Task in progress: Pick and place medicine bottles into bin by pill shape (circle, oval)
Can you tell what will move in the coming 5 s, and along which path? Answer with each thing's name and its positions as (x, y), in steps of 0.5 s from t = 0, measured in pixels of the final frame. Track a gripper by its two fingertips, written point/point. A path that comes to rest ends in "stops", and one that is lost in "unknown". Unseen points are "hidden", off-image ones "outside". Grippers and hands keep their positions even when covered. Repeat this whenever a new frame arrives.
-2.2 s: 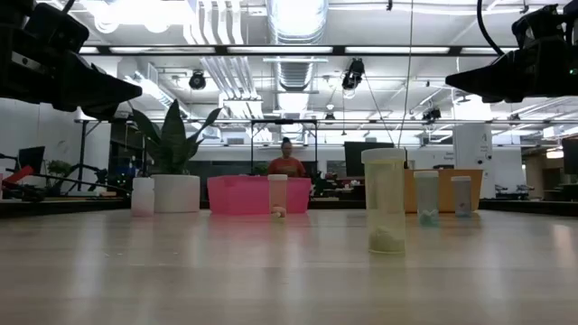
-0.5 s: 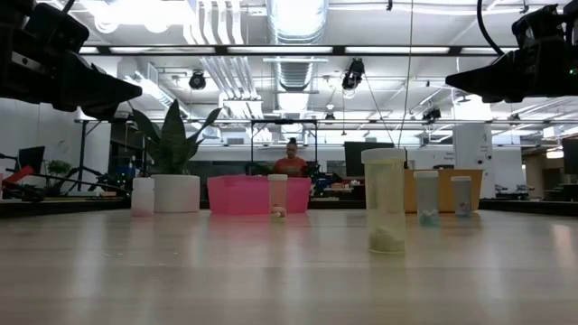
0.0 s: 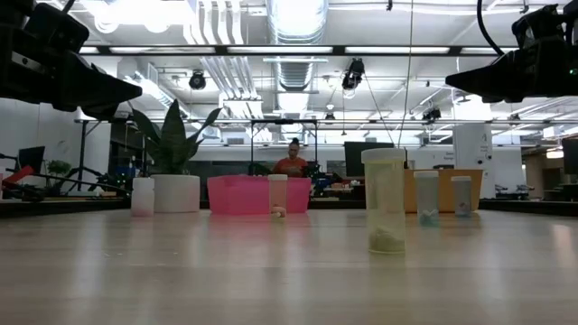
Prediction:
small bottle with tan pills: (278, 196) (278, 196) (278, 196) (278, 196) (278, 196) (278, 196) (278, 196) (278, 196) (278, 196) (278, 196) (280, 184)
robot's left gripper: (138, 104)/(138, 104) (142, 92)/(142, 92) (147, 17)/(147, 17) (154, 17)/(154, 17) (153, 23)/(153, 23) outside outside stops
robot's right gripper: (444, 101)/(444, 101) (444, 101)/(444, 101) (444, 105)/(444, 105) (442, 91)/(442, 91) (417, 47)/(417, 47) (369, 59)/(369, 59) (336, 87)/(336, 87) (306, 120)/(307, 122) (276, 170)/(280, 169) (274, 180)/(277, 179) (273, 180)/(275, 180)

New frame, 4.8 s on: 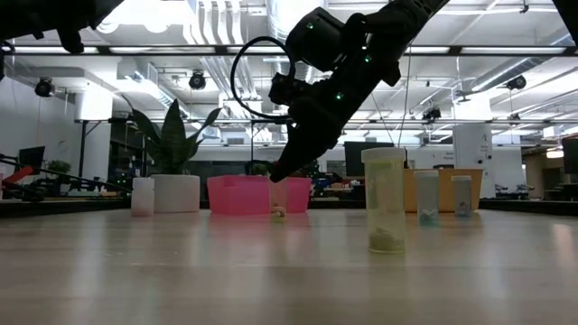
small bottle with tan pills: (278, 196) (282, 167) (354, 146) (406, 167) hidden hidden hidden hidden hidden hidden hidden
robot's left gripper: outside outside outside outside outside outside outside (162, 13)/(162, 13) (185, 60)/(185, 60) (159, 123)/(159, 123) (251, 81)/(251, 81)
robot's right gripper: (273, 180)/(275, 180) (281, 150)/(283, 150) (356, 134)/(362, 135) (393, 167)/(399, 166) (392, 183)/(399, 182) (389, 172)/(401, 171) (386, 119)/(395, 123) (394, 97)/(398, 103) (391, 84)/(393, 86) (393, 92)/(398, 92) (388, 80)/(394, 82)

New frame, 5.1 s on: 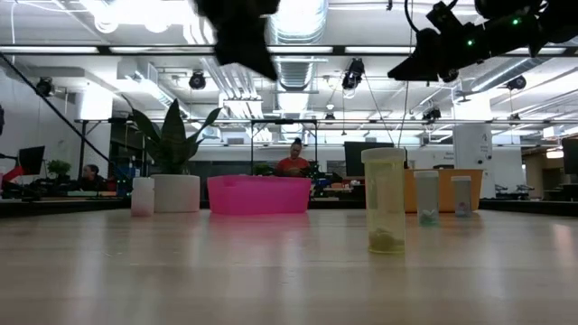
pink pill bottle: hidden hidden hidden hidden hidden hidden hidden (336, 143) (266, 146) (249, 168) (248, 181)
robot's left gripper: (279, 79)/(279, 79) (368, 111)/(368, 111) (382, 162)/(382, 162) (368, 165)/(379, 167) (370, 165)/(383, 166) (374, 176)/(386, 177) (376, 178)/(382, 179) (345, 136)/(350, 136) (258, 131)/(265, 131) (242, 159)/(249, 159) (243, 170)/(251, 171)
robot's right gripper: (388, 76)/(393, 78) (390, 79)/(395, 81) (390, 80)/(395, 83) (390, 82)/(396, 84) (390, 82)/(396, 84) (390, 83)/(396, 84) (391, 83)/(396, 85) (391, 85)/(397, 87) (390, 87)/(395, 89) stops

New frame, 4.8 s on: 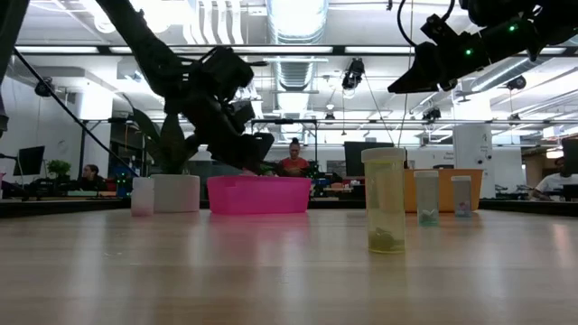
robot's left gripper: (245, 167)/(252, 168) (242, 172)/(251, 174) (242, 168)/(252, 170) (251, 115)/(260, 114) outside outside (268, 12)/outside (266, 36)/(272, 15) outside (255, 74)/(263, 60) (258, 88)/(266, 76)
robot's right gripper: (388, 91)/(393, 92) (388, 91)/(393, 92) (388, 91)/(393, 92) (386, 86)/(390, 92) (406, 35)/(399, 58) (463, 74)/(461, 100) (472, 102)/(475, 113) (446, 69)/(458, 81) (449, 71)/(469, 79) (459, 108)/(478, 112) (449, 138)/(476, 141)

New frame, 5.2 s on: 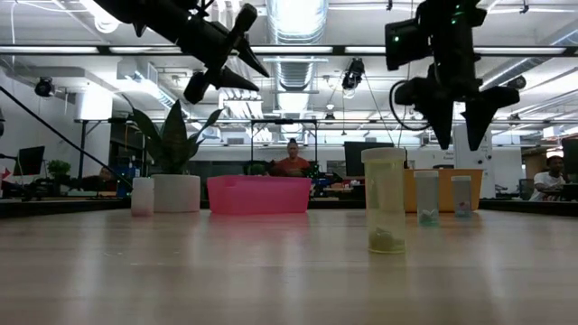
pale blue pill bottle: (461, 197) (461, 197) (460, 189) (446, 165) (421, 138) (434, 164) (435, 172) hidden hidden hidden hidden
robot's left gripper: (258, 87)/(266, 76) (258, 85)/(266, 74) (258, 85)/(266, 74) (259, 85)/(267, 74) (260, 84)/(268, 73) (268, 60)/(275, 48) (269, 57)/(275, 44) (268, 57)/(275, 45) (268, 57)/(275, 45) (273, 54)/(279, 40) (186, 64)/(200, 44)
robot's right gripper: (447, 151)/(473, 152) (453, 190)/(477, 188) (455, 192)/(469, 191) (439, 148)/(450, 149) (416, 138)/(424, 139) (428, 163)/(435, 164) (435, 178)/(443, 178) (435, 185)/(443, 185) (434, 187)/(447, 186) (428, 156)/(443, 156) (407, 91)/(422, 97)

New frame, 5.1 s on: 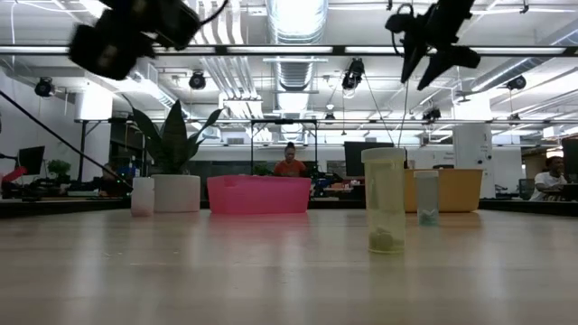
pink bottle with red pills: (0, 197) (0, 197) (0, 197) (0, 197) (0, 197) (1, 194) (91, 130) (190, 82) (254, 71) (318, 60) (320, 60)
robot's left gripper: (156, 54)/(171, 33) (10, 80)/(29, 71) outside/(23, 100) outside outside outside (63, 114)/(71, 109) (235, 65)/(240, 57) (300, 57)/(302, 49) (305, 56)/(307, 50) (307, 55)/(309, 48)
robot's right gripper: (403, 84)/(417, 91) (386, 80)/(399, 88) (380, 91)/(394, 98) (379, 94)/(392, 100) (380, 94)/(392, 100) (380, 94)/(392, 100) (376, 86)/(386, 95) (356, 65)/(361, 78) (337, 28)/(336, 46) (327, 59)/(328, 74) (325, 69)/(326, 77)

